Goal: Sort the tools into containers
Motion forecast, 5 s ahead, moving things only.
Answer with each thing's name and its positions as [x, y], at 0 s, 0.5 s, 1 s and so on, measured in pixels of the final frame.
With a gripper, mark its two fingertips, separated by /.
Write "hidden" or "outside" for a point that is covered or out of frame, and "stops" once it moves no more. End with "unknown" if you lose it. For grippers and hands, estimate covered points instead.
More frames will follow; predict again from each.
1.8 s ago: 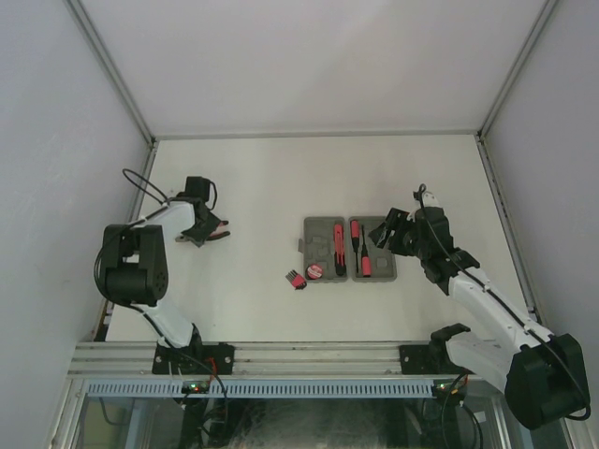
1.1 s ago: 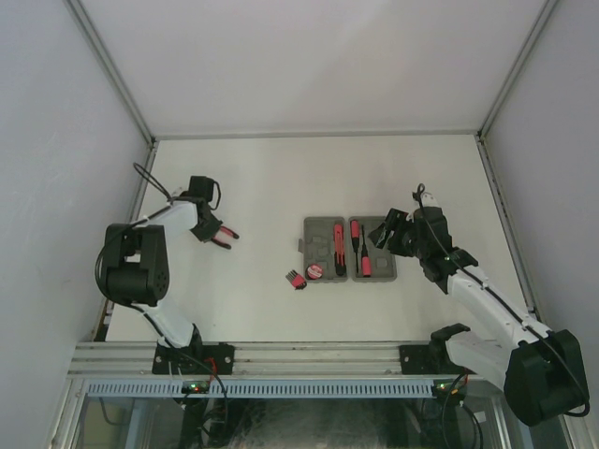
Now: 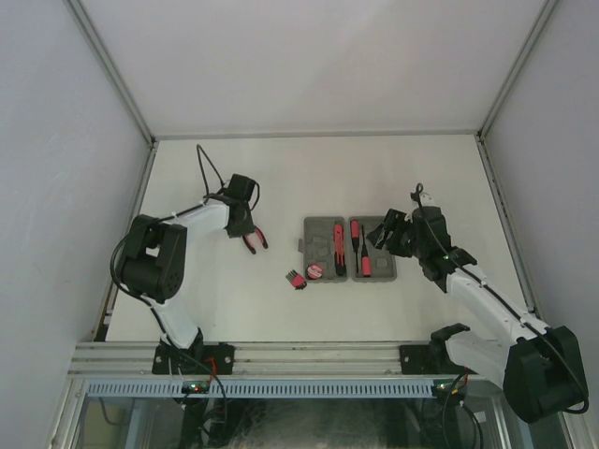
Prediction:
red and black pliers: [251, 234] [251, 233] [253, 229] [258, 223] [267, 220] [284, 225] [300, 228] [311, 230] [314, 232] [316, 235] [325, 246]
left gripper: [241, 235]/[252, 229] [241, 235]/[252, 229] [244, 232]/[254, 226] [249, 227]/[258, 221] [259, 225]/[267, 219] [277, 229]/[285, 224] [293, 232]/[301, 227] [304, 234]/[311, 230] [307, 237]/[314, 232] [309, 239]/[316, 234] [310, 233]/[318, 228]
right gripper: [367, 236]/[378, 249] [366, 236]/[377, 249] [365, 237]/[376, 249] [363, 237]/[374, 250] [357, 237]/[369, 249] [344, 236]/[359, 247] [331, 236]/[348, 246] [322, 238]/[339, 245] [322, 239]/[339, 246] [322, 239]/[340, 246] [328, 235]/[346, 243]

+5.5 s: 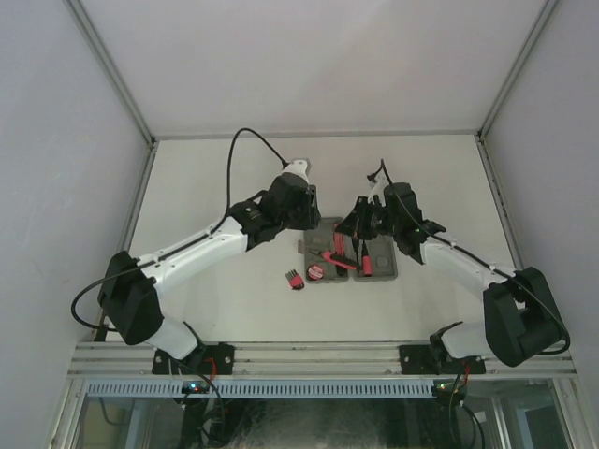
red and black pliers: [336, 259] [334, 265] [332, 269] [332, 270] [332, 271] [331, 269] [334, 256] [356, 239] [375, 237] [380, 247] [381, 251]
left gripper: [312, 227]/[319, 221] [296, 221]/[303, 214] [283, 217]/[290, 208] [281, 218]/[288, 210] [278, 220]/[285, 212] [275, 221]/[282, 213] stops
right gripper: [335, 230]/[354, 239] [337, 242]/[353, 249] [337, 252]/[350, 259] [333, 255]/[346, 263] [331, 258]/[344, 268] [330, 258]/[344, 269] [338, 250]/[348, 260] [365, 241]/[371, 249] [381, 241]/[386, 248] [385, 248]/[390, 255] [384, 251]/[390, 257]

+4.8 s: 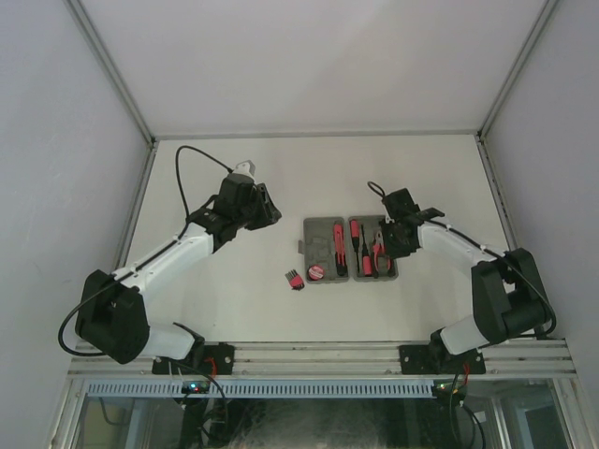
red and black pliers: [381, 252] [381, 251] [381, 250] [382, 250] [382, 249] [382, 249] [382, 249] [382, 249] [371, 251] [364, 252] [363, 253]
open grey tool case with tools: [349, 250] [349, 250] [349, 250] [349, 250] [349, 250] [349, 250] [349, 250] [349, 250] [338, 252] [331, 253] [330, 254]
hex key set with red holder: [295, 280] [295, 280] [295, 280] [295, 280] [295, 280] [295, 280] [295, 280] [295, 280] [287, 281] [281, 281] [281, 282]
left gripper: [274, 223]/[281, 215] [274, 223]/[281, 215] [274, 223]/[281, 215] [274, 223]/[281, 215] [273, 224]/[279, 217] [268, 222]/[273, 214] [268, 222]/[273, 214] [269, 223]/[274, 215] [269, 224]/[275, 217] [270, 224]/[275, 218] [283, 239]/[290, 233]
right gripper: [385, 252]/[390, 258] [383, 249]/[388, 255] [381, 246]/[387, 253] [381, 234]/[387, 241] [388, 227]/[397, 232] [380, 224]/[389, 229] [372, 231]/[383, 234] [369, 235]/[381, 238] [357, 239]/[370, 241] [357, 236]/[369, 240] [363, 244]/[370, 249]

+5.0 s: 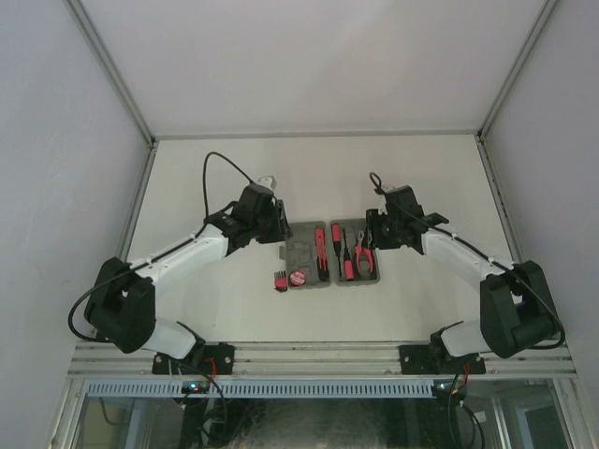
left gripper: [285, 240]/[291, 235] [285, 240]/[292, 235] [287, 240]/[294, 235] [305, 240]/[313, 235] [318, 245]/[327, 241] [319, 247]/[328, 243] [319, 247]/[328, 243] [314, 244]/[323, 240] [299, 236]/[308, 232] [278, 243]/[286, 238] [269, 264]/[277, 261]
right gripper: [364, 245]/[371, 250] [362, 247]/[369, 253] [366, 249]/[372, 255] [368, 250]/[373, 256] [370, 252]/[375, 259] [369, 255]/[375, 262] [368, 255]/[375, 262] [368, 254]/[374, 260] [367, 250]/[373, 256] stops

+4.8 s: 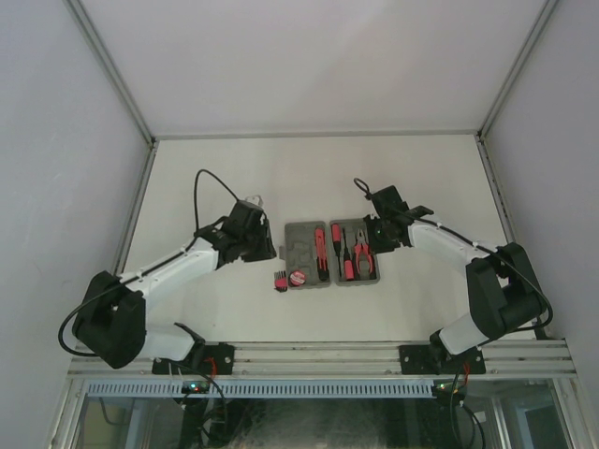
hex key set with red holder: [281, 282] [281, 282] [281, 282] [281, 282] [282, 282] [283, 283] [281, 283] [279, 283] [278, 281] [281, 263] [259, 235]
left gripper: [269, 259]/[276, 255] [269, 273]/[279, 270] [268, 274]/[282, 273] [268, 276]/[285, 275] [268, 278]/[287, 277] [269, 280]/[290, 279] [271, 280]/[288, 280] [272, 281]/[286, 281] [272, 278]/[285, 278] [276, 260]/[287, 260] [288, 232]/[296, 234]

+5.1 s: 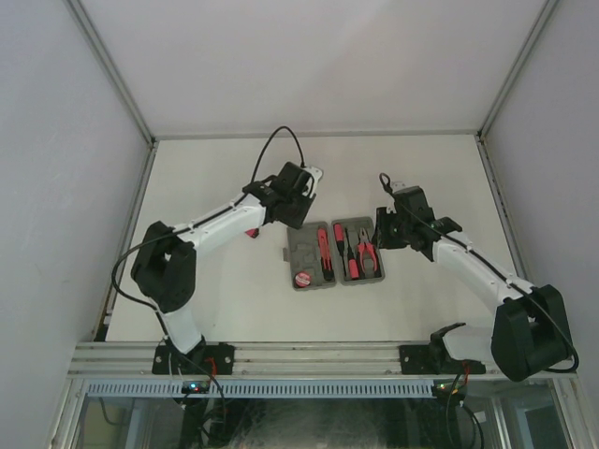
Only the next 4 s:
left gripper: [292, 225]/[299, 228] [264, 221]/[273, 220] [224, 212]/[232, 204] [216, 231]/[240, 215] [226, 235]/[258, 213] [232, 234]/[261, 212] [234, 234]/[262, 219] [236, 234]/[263, 225] [238, 235]/[265, 231]
right gripper: [373, 242]/[379, 249] [369, 243]/[376, 249] [333, 236]/[342, 241] [320, 233]/[331, 239] [353, 236]/[363, 244] [357, 239]/[366, 247] stops

